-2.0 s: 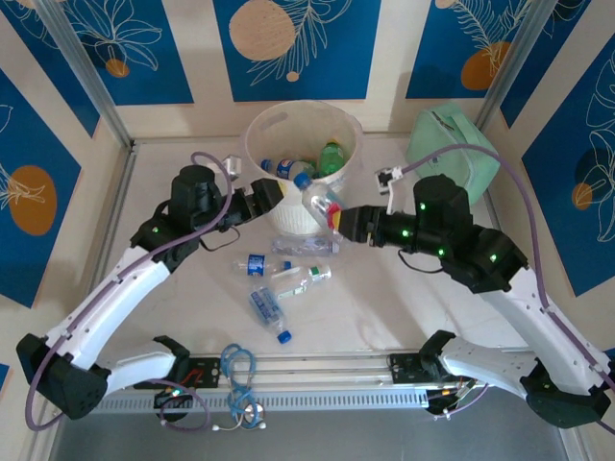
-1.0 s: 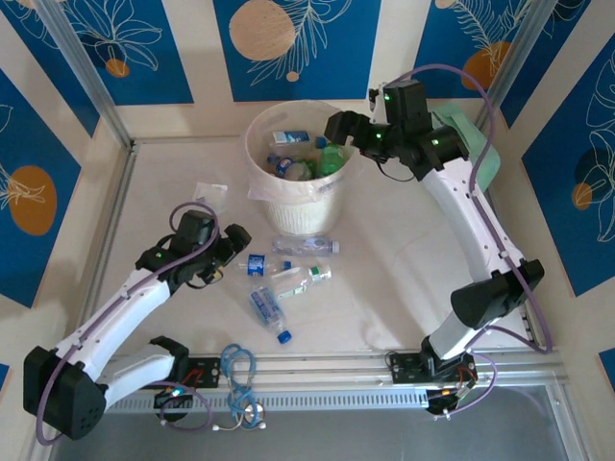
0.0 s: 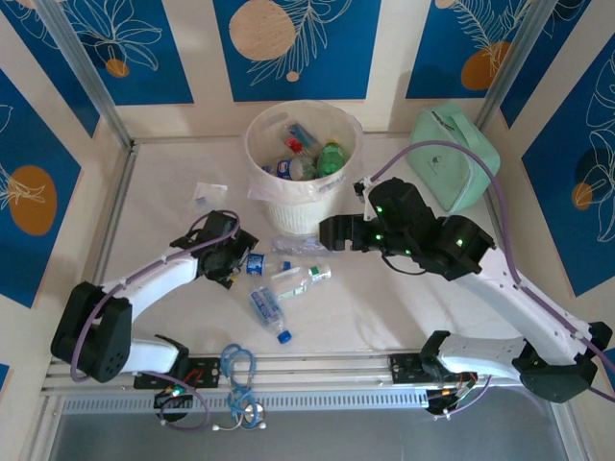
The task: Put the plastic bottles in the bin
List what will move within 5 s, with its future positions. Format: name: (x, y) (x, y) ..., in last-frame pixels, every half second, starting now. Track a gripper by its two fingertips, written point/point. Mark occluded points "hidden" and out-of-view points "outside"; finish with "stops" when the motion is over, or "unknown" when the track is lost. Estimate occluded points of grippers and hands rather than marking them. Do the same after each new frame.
clear bottle with dark blue label: (262, 265) (263, 265) (266, 261) (270, 240) (288, 214) (303, 193) (307, 194) (306, 169) (303, 128) (297, 130) (285, 167)
robot's left gripper: (236, 275)/(253, 247) (243, 275)/(256, 252) (246, 269)/(257, 250) (250, 242)/(260, 225) (275, 203)/(282, 190) (297, 183)/(299, 174) (301, 182)/(303, 174) (287, 186)/(295, 174) (225, 240)/(249, 220) (225, 282)/(253, 263) (234, 296)/(262, 279)
robot's right gripper: (325, 229)/(357, 225) (329, 228)/(358, 226) (330, 230)/(359, 228) (328, 229)/(357, 228) (323, 218)/(347, 223) (326, 214)/(340, 221) (327, 214)/(332, 217) (331, 214)/(335, 216) (322, 154)/(328, 156) (314, 137)/(321, 140) (304, 138)/(333, 146)

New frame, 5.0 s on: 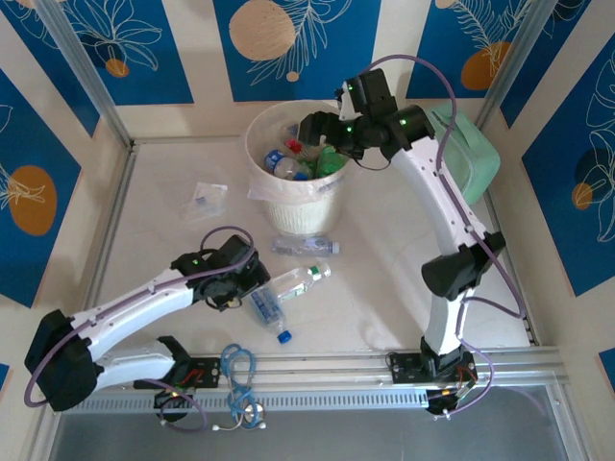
blue-capped bottle with light blue label: (269, 311) (269, 311) (269, 310) (271, 303) (282, 269) (293, 235) (302, 208) (304, 206) (310, 198) (331, 155) (318, 118)
robot's left gripper: (234, 296)/(261, 279) (244, 302)/(267, 285) (251, 301)/(268, 287) (255, 290)/(269, 278) (263, 193)/(274, 186) (284, 183)/(292, 176) (292, 184)/(298, 176) (295, 185)/(300, 176) (286, 189)/(300, 172) (217, 196)/(248, 186) (214, 217)/(245, 209)
robot's right gripper: (304, 137)/(334, 146) (297, 197)/(329, 196) (318, 219)/(347, 220) (322, 229)/(350, 230) (302, 234)/(332, 229) (295, 240)/(328, 231) (290, 221)/(326, 212) (292, 218)/(318, 211) (294, 218)/(317, 212) (323, 151)/(346, 153) (307, 124)/(329, 128)

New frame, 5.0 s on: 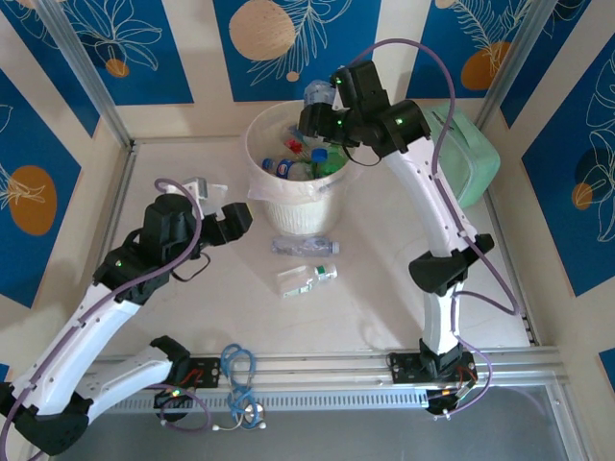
blue-capped bottle with light blue label: (318, 118) (303, 149) stops
white-capped bottle with green neck band: (305, 279) (305, 279) (305, 279) (305, 279) (305, 279) (304, 279) (303, 276) (316, 256) (332, 230) (338, 233) (341, 232)
robot's left gripper: (214, 217)/(245, 209) (226, 232)/(254, 228) (266, 255)/(291, 263) (277, 266)/(300, 276) (284, 269)/(306, 283) (288, 282)/(306, 298) (289, 287)/(301, 299) (305, 252)/(319, 263) (317, 244)/(329, 255) (323, 245)/(334, 256) (323, 245)/(334, 257)
robot's right gripper: (308, 124)/(330, 128) (316, 123)/(346, 133) (335, 153)/(368, 160) (364, 212)/(394, 223) (378, 214)/(407, 228) (383, 211)/(411, 228) (386, 212)/(412, 230) (381, 213)/(404, 231) (355, 213)/(378, 225) (343, 200)/(367, 210) (344, 200)/(361, 207)

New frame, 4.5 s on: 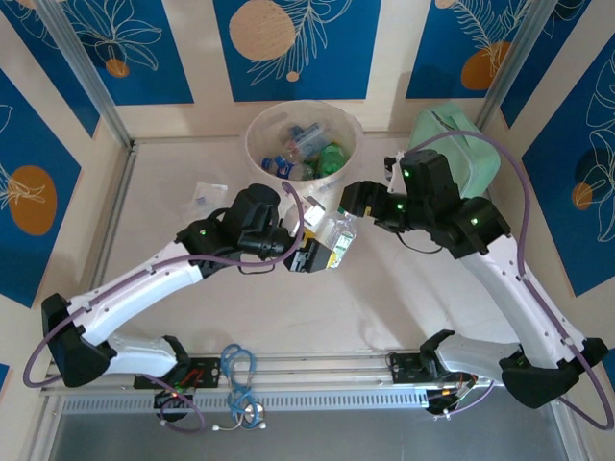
white-capped bottle with green neck band: (338, 233) (341, 232) (345, 231) (348, 230) (340, 228) (328, 209) (301, 143) (284, 134) (278, 158) stops
robot's left gripper: (323, 245)/(334, 256) (323, 245)/(334, 257) (324, 242)/(343, 261) (326, 228)/(330, 228) (332, 237)/(331, 240) (332, 237)/(332, 238) (288, 141)/(303, 141) (271, 146)/(295, 145) (259, 142)/(291, 140) (204, 209)/(232, 200) (221, 235)/(242, 225)
robot's right gripper: (344, 200)/(367, 210) (344, 200)/(361, 207) (347, 198)/(359, 203) (365, 194)/(371, 199) (354, 187)/(358, 191) (349, 187)/(353, 193) (388, 189)/(405, 209) (391, 209)/(409, 229) (382, 219)/(400, 239) (356, 242)/(370, 259) (338, 242)/(347, 259)

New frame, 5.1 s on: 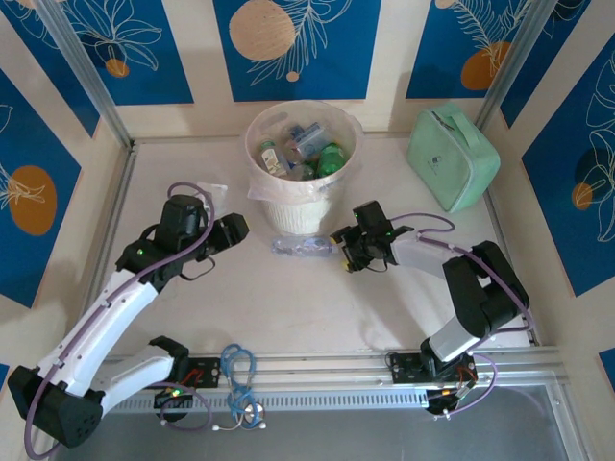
bluish clear bottle without label: (305, 247) (304, 248) (308, 251) (330, 259) (338, 238) (327, 172) (324, 140) (321, 134) (320, 139) (319, 147) (314, 153)
robot's left gripper: (222, 235)/(243, 225) (228, 236)/(247, 227) (230, 236)/(248, 226) (236, 223)/(256, 216) (244, 211)/(263, 205) (238, 212)/(258, 204) (235, 213)/(255, 205) (234, 214)/(255, 207) stops
robot's right gripper: (335, 242)/(344, 260) (332, 238)/(339, 255) (334, 241)/(339, 250) (355, 236)/(361, 243) (379, 219)/(385, 225) (364, 135)/(369, 143) (358, 105)/(363, 113) (354, 109)/(360, 117) (338, 103)/(354, 122) (334, 98)/(343, 106) (317, 121)/(327, 126)

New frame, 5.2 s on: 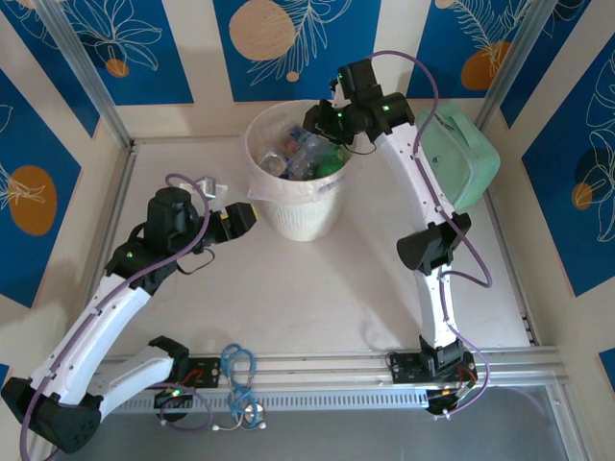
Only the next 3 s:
robot's left gripper: (231, 219)/(253, 211) (219, 208)/(248, 200) (169, 236)/(207, 229) (162, 236)/(197, 232) (176, 222)/(209, 221) (179, 218)/(213, 218) (183, 217)/(216, 219)
robot's right gripper: (309, 127)/(320, 131) (337, 113)/(359, 120) (405, 261)/(440, 271) (418, 242)/(453, 253) (409, 223)/(440, 230) (392, 214)/(423, 215) (391, 214)/(422, 215)

